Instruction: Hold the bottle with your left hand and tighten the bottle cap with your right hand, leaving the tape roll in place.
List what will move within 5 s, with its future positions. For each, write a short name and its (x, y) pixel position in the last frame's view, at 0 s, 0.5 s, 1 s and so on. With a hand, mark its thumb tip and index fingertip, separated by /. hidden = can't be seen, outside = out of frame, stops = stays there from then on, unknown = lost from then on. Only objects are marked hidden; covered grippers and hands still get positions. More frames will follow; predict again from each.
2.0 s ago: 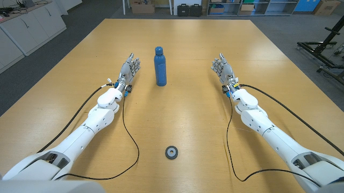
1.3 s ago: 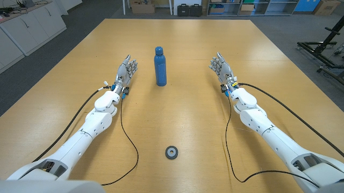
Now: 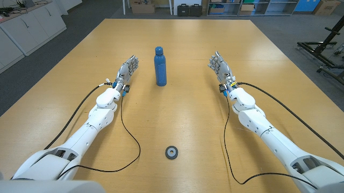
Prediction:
left hand: (134, 55)/(138, 58) (141, 57)/(143, 58) (149, 61)/(147, 57) (153, 64)/(151, 59) (156, 66)/(154, 61) (159, 69)/(156, 63) (162, 70)/(158, 65) (164, 71)/(160, 67) (167, 72)/(162, 69) stops

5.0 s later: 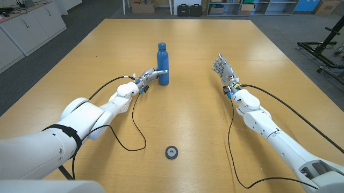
blue bottle: (163, 64) (160, 61) (156, 61) (153, 60) (154, 60) (158, 60) (162, 60) (165, 63) (168, 66) (171, 69) (171, 70)
left hand: (168, 71)/(162, 68) (166, 69)/(160, 65) (163, 70)/(156, 65) (160, 70)/(153, 65) (161, 71)/(153, 65) (164, 71)/(157, 65) (167, 72)/(160, 65) (170, 75)/(163, 68) (172, 79)/(165, 70) (174, 81)/(168, 72) (174, 83)/(168, 73)
right hand: (220, 54)/(216, 59) (220, 54)/(216, 59) (220, 53)/(215, 58) (219, 52)/(215, 57) (219, 51)/(214, 55) (217, 50)/(211, 52) (214, 48)/(209, 50) (212, 46)/(208, 47) (211, 44)/(207, 44) (209, 41)/(206, 39) (206, 38)/(204, 35)

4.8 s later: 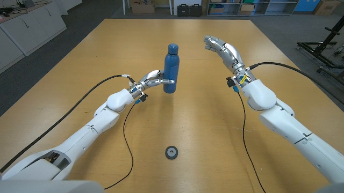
right hand: (209, 39)/(205, 37) (203, 36)/(202, 33) (199, 39)/(198, 34) (195, 41)/(195, 35) (192, 44)/(192, 37) (188, 46)/(189, 38) (185, 48)/(187, 40) (184, 50)/(185, 41) (183, 54)/(183, 44) (182, 57)/(182, 46) (182, 58)/(181, 48)

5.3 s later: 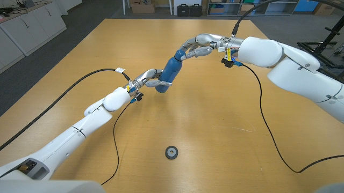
right hand: (181, 58)/(180, 48) (181, 58)/(180, 49) (181, 58)/(180, 49) (181, 58)/(182, 49) (181, 57)/(183, 48) (180, 56)/(183, 49) (180, 55)/(184, 48) (180, 54)/(186, 49) (180, 50)/(190, 51) (181, 46)/(194, 54) (183, 46)/(195, 49)

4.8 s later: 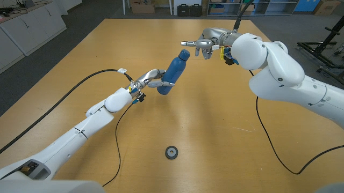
right hand: (181, 43)/(196, 55) (185, 49)/(194, 40) (184, 52)/(190, 40) (184, 54)/(188, 42) (183, 55)/(185, 45) (183, 56)/(184, 47) (183, 56)/(184, 48) (182, 56)/(184, 48) (182, 56)/(186, 48) (181, 56)/(186, 49) (180, 58)/(186, 50)

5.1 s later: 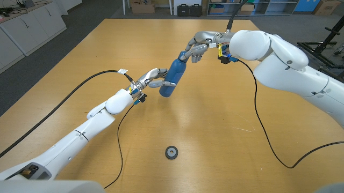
right hand: (180, 58)/(186, 50) (181, 58)/(187, 50) (181, 57)/(188, 50) (182, 56)/(190, 49) (181, 57)/(189, 50) (180, 58)/(188, 50) (178, 55)/(189, 53) (177, 49)/(193, 57) (181, 47)/(195, 44) (185, 56)/(188, 44) (185, 56)/(183, 46)

